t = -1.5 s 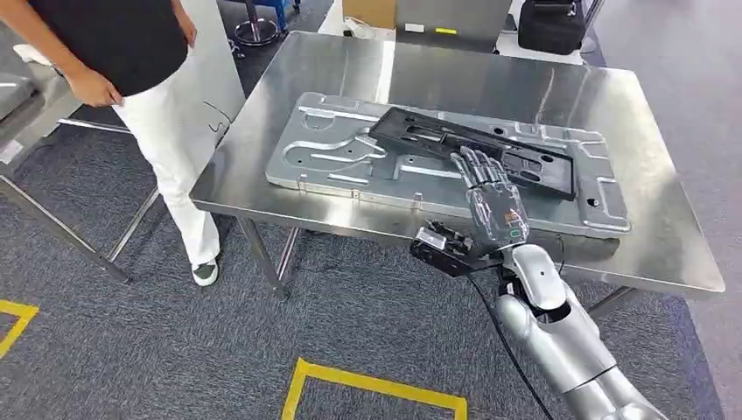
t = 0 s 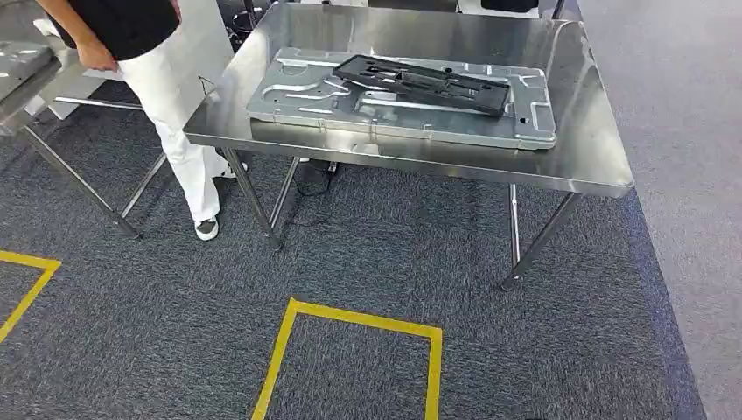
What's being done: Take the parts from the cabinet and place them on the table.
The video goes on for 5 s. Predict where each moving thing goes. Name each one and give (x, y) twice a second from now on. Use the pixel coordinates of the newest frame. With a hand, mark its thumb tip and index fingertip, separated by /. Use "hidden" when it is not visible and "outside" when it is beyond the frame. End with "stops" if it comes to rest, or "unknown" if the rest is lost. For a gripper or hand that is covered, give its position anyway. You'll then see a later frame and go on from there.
human hand on the left: (117, 68)/(108, 70) (179, 52)/(171, 53) (241, 36)/(234, 37) (305, 23)/(298, 24) (374, 28)/(368, 29) (441, 55)/(446, 60) outside outside (649, 64)/(657, 72) outside outside
human hand on the right: (180, 22)/(179, 16) outside outside outside outside outside outside (659, 50)/(664, 48) outside outside outside

